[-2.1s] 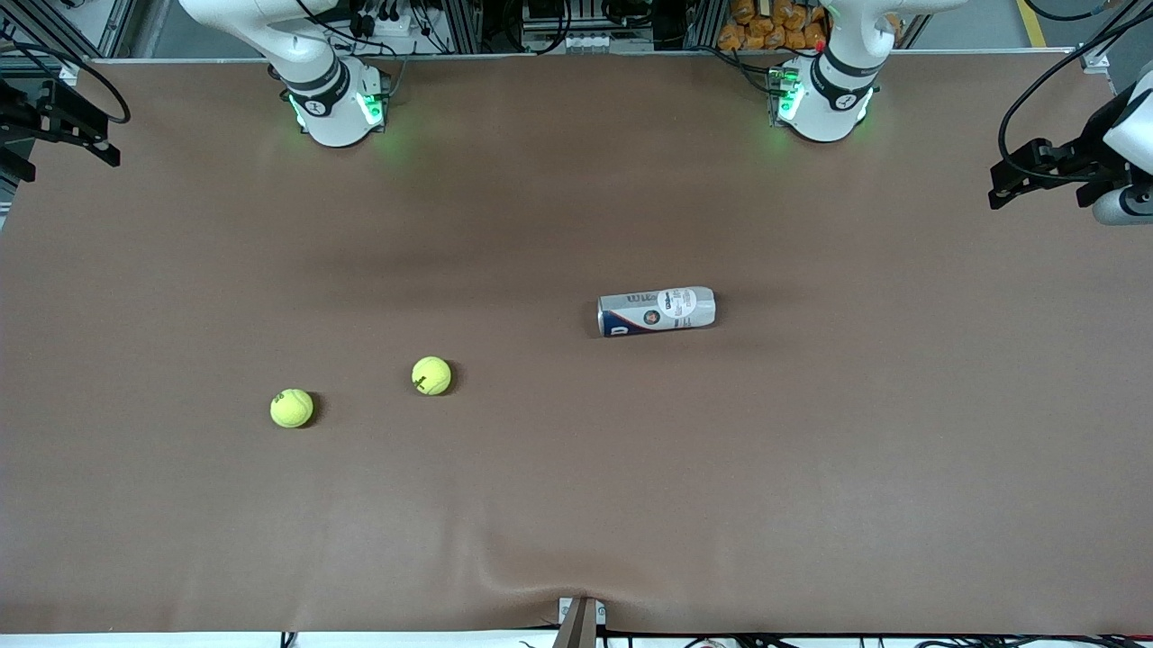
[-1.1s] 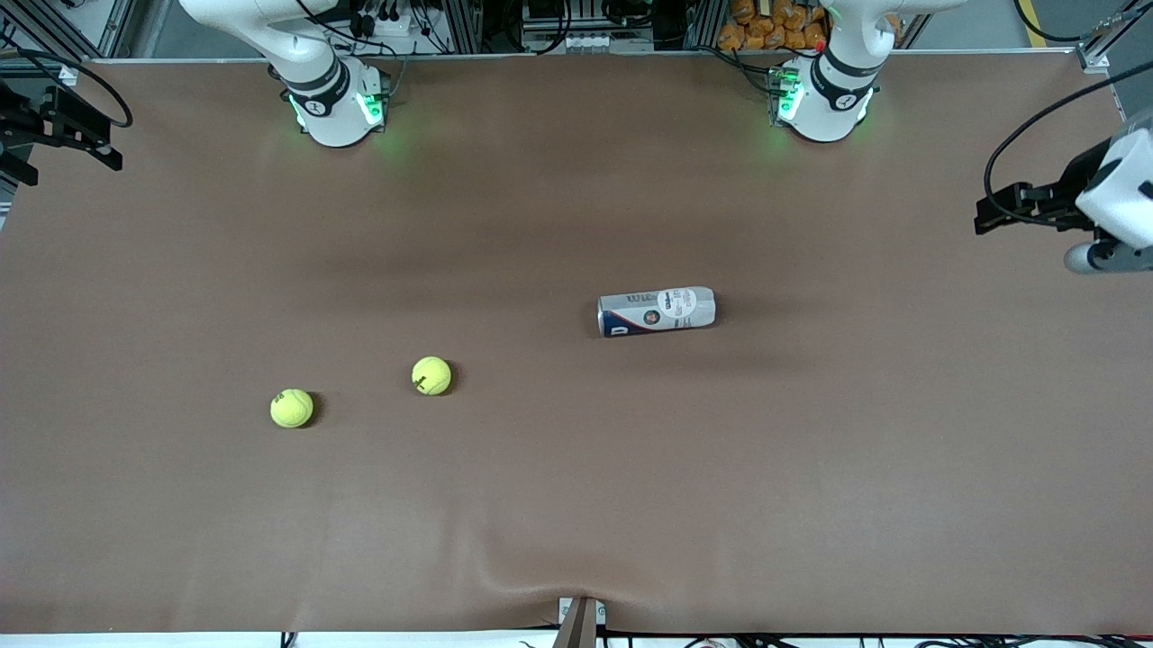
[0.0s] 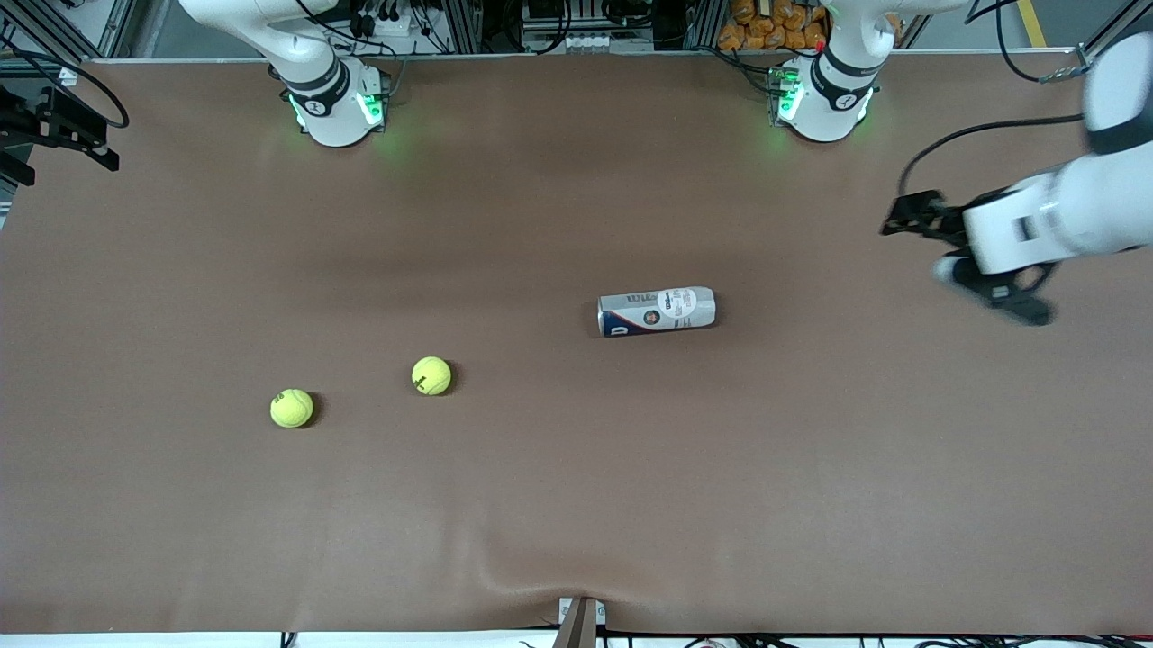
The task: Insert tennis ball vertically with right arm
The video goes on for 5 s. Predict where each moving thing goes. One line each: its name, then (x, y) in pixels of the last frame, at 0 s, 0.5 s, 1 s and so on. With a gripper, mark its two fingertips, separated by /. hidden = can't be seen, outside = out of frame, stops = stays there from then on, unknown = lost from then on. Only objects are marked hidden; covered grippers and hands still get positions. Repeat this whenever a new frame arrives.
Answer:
tennis ball can: (656, 311) (656, 311) (656, 311) (656, 311) (656, 311) (656, 311) (656, 311) (656, 311) (656, 311) (655, 332) (650, 358)
robot's left gripper: (889, 229)/(945, 258) (778, 270)/(809, 320) (711, 288)/(727, 341) (681, 293)/(690, 343) (651, 287)/(658, 335) (650, 287)/(657, 332) (661, 283)/(666, 328) (659, 286)/(664, 330) (658, 294)/(661, 325) (662, 319)/(668, 350) (655, 343)/(660, 378)

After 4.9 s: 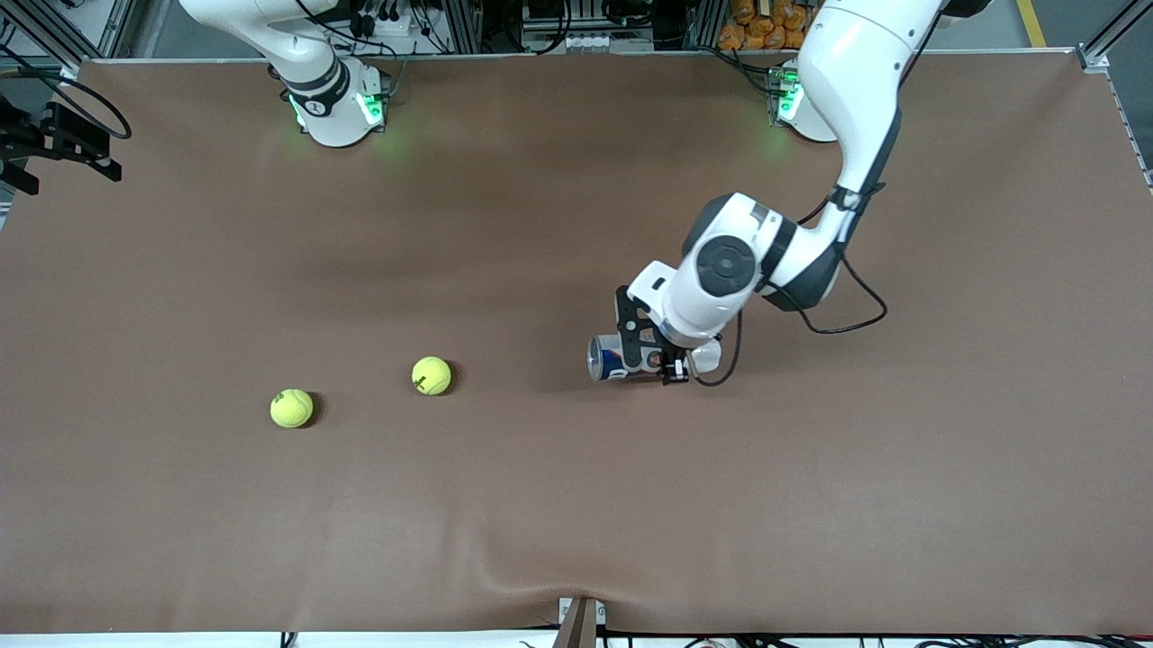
tennis ball can: (654, 356) (633, 363) (627, 374) (590, 359) (551, 342) (523, 330) (518, 324) (515, 322) stops
robot's left gripper: (657, 338)/(662, 373) (639, 349)/(644, 384) (634, 366)/(636, 400) (602, 372)/(606, 405) (568, 348)/(571, 384) (504, 312)/(509, 344) stops
robot's right gripper: (41, 187)/(118, 175) (42, 193)/(119, 181) (45, 199)/(122, 186) (59, 204)/(137, 192) (118, 243)/(192, 236) (171, 317)/(238, 311) (185, 349)/(248, 346) (203, 380)/(261, 378) (235, 397)/(288, 397) (255, 404)/(304, 405) (266, 405)/(309, 406)

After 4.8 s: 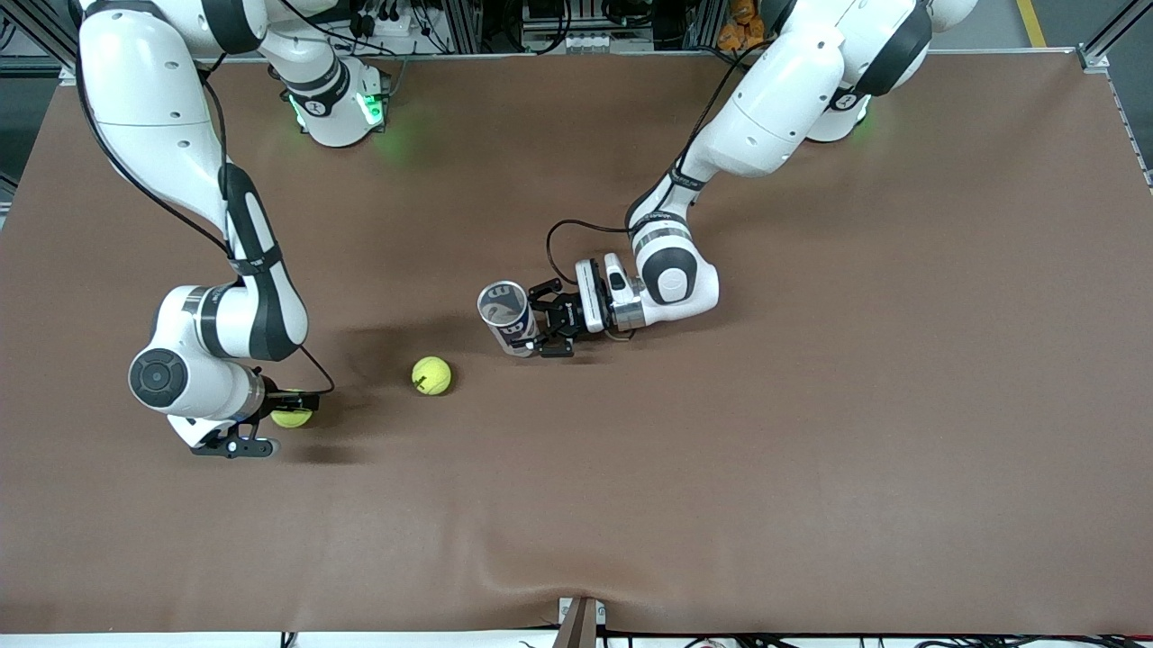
yellow tennis ball: (292, 409) (320, 400) (369, 365) (443, 308) (485, 290) (498, 296) (502, 302) (505, 310) stops
robot's right gripper: (260, 404)/(308, 406) (281, 409)/(315, 409) (349, 354)/(388, 363) (431, 290)/(469, 306) (478, 264)/(514, 283) (485, 277)/(520, 296) (488, 284)/(522, 304) (477, 278)/(526, 306) (435, 302)/(483, 333) (348, 356)/(393, 386) (376, 368)/(418, 395)

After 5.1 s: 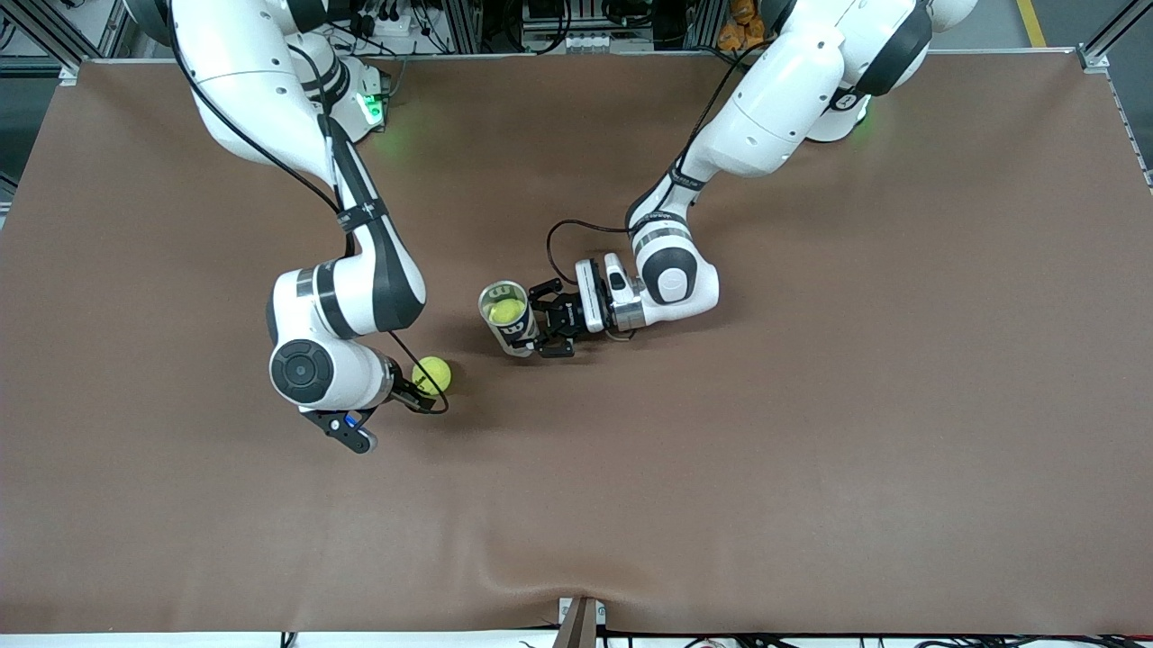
yellow tennis ball: (431, 374) (431, 374) (433, 372) (426, 359) (426, 327) (466, 288) (499, 288) (504, 297) stops
robot's right gripper: (381, 368)/(422, 396) (399, 365)/(439, 391) (409, 369)/(443, 391) (414, 361)/(442, 378) (384, 321)/(419, 338) (443, 281)/(478, 302) (477, 278)/(510, 299) (480, 285)/(512, 306) (472, 279)/(519, 311) stops

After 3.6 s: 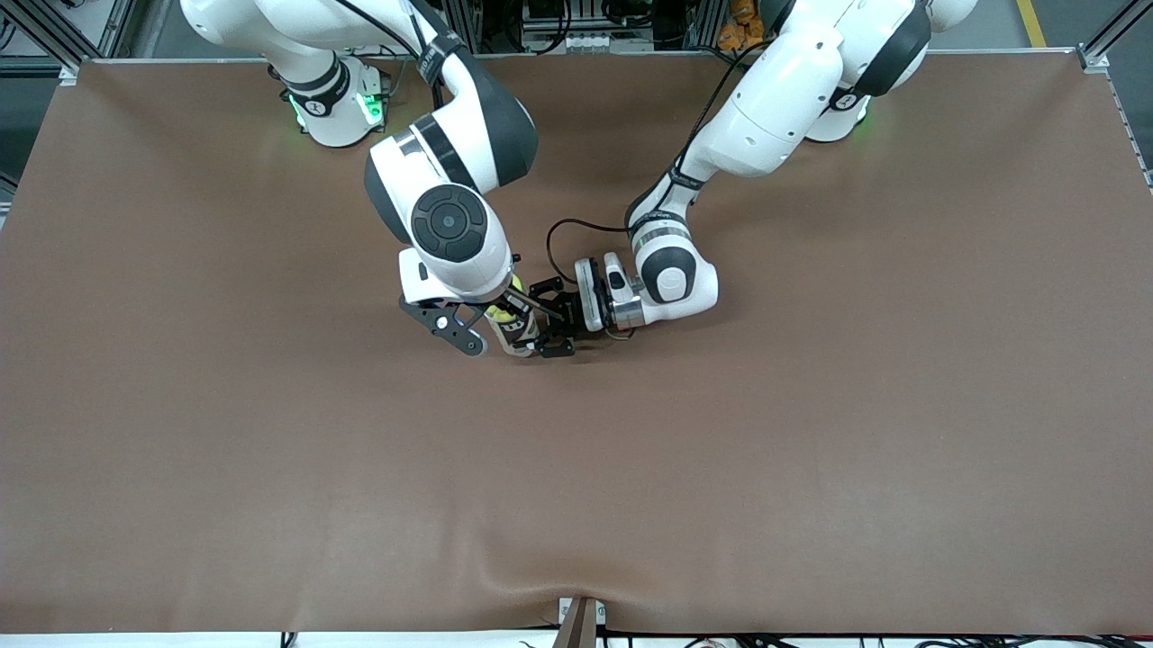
robot's left gripper: (508, 311)/(513, 345) (508, 311)/(513, 345) (508, 309)/(513, 345) (517, 306)/(524, 351) (522, 304)/(530, 349) (539, 289)/(548, 334) (585, 283)/(591, 329) (648, 287)/(647, 334) (713, 286)/(708, 335) (766, 300)/(762, 350) (802, 307)/(802, 359)
robot's right gripper: (479, 285)/(512, 307) (472, 279)/(519, 311) (472, 279)/(519, 311) (472, 279)/(519, 311) (466, 279)/(514, 309) (466, 279)/(514, 309) (427, 282)/(483, 302) (424, 283)/(480, 303) (424, 283)/(480, 303) (424, 283)/(480, 303) (398, 291)/(457, 306)

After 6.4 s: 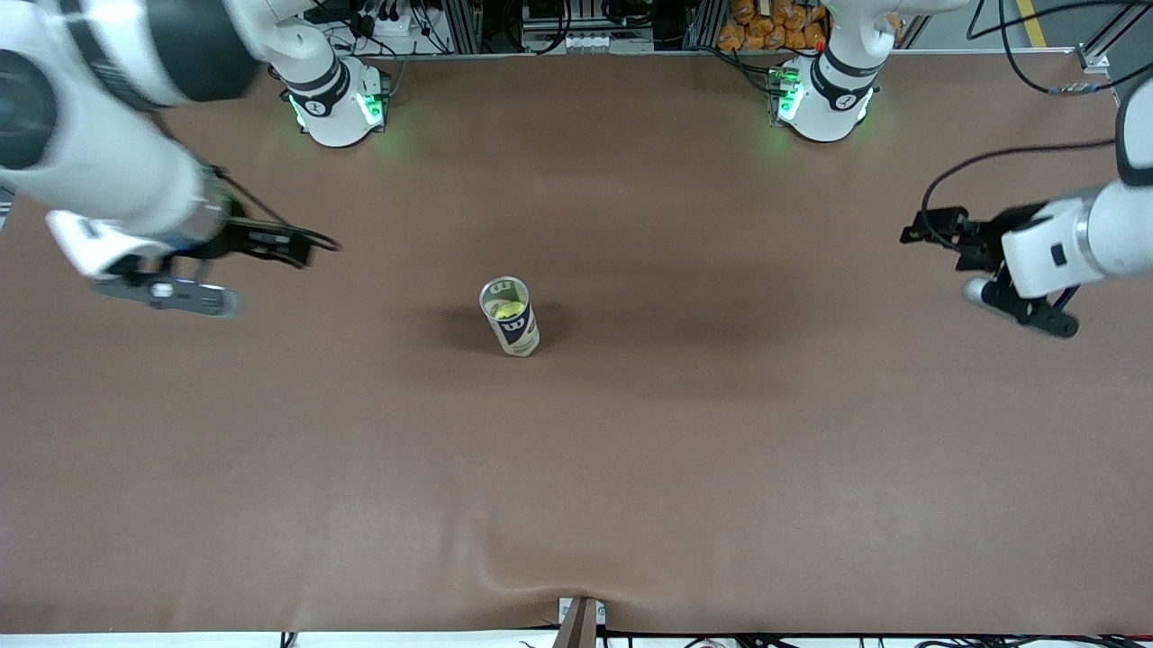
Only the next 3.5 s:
robot's left gripper: (904, 237)/(957, 262) (933, 142)/(1003, 149) (948, 147)/(1017, 147) (995, 196)/(1066, 194) (977, 231)/(1053, 230) (986, 234)/(1061, 233) (986, 234)/(1062, 233) (997, 237)/(1071, 234)
robot's right gripper: (226, 245)/(297, 258) (39, 201)/(116, 200) (0, 165)/(77, 161) (42, 160)/(113, 153) stops

